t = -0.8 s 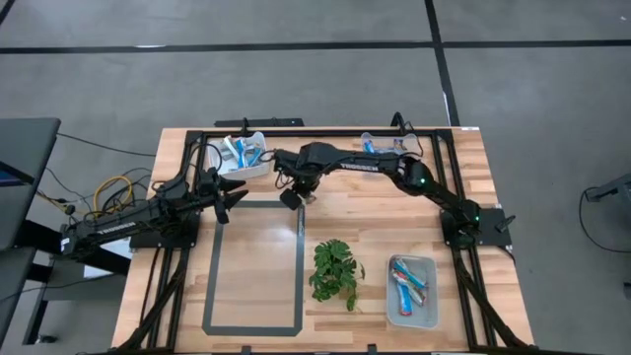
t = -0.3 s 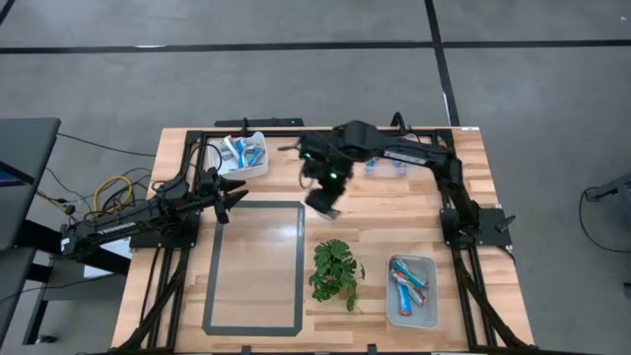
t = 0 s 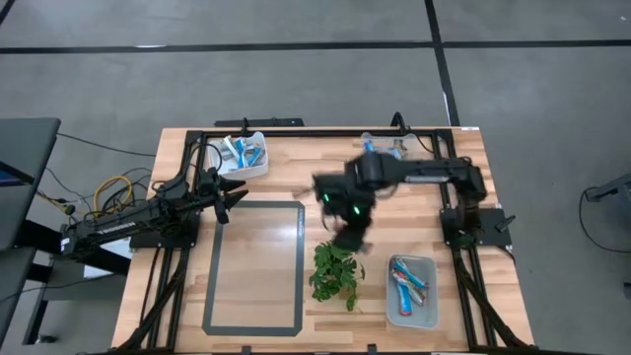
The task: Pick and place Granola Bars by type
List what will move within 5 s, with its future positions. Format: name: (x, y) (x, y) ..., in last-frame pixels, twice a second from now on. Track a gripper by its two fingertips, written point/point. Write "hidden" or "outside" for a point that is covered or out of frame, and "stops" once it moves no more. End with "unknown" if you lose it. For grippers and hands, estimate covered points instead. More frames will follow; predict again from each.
orange granola bar: (363, 243) (420, 276) (412, 292) (409, 289) (406, 287) stops
robot's right gripper: (352, 245)/(352, 244) (421, 274)/(421, 273) (410, 293)/(411, 292) (404, 283)/(407, 277) (384, 242)/(382, 232) (391, 237)/(387, 228) (386, 223)/(384, 215) (393, 214)/(391, 206) stops

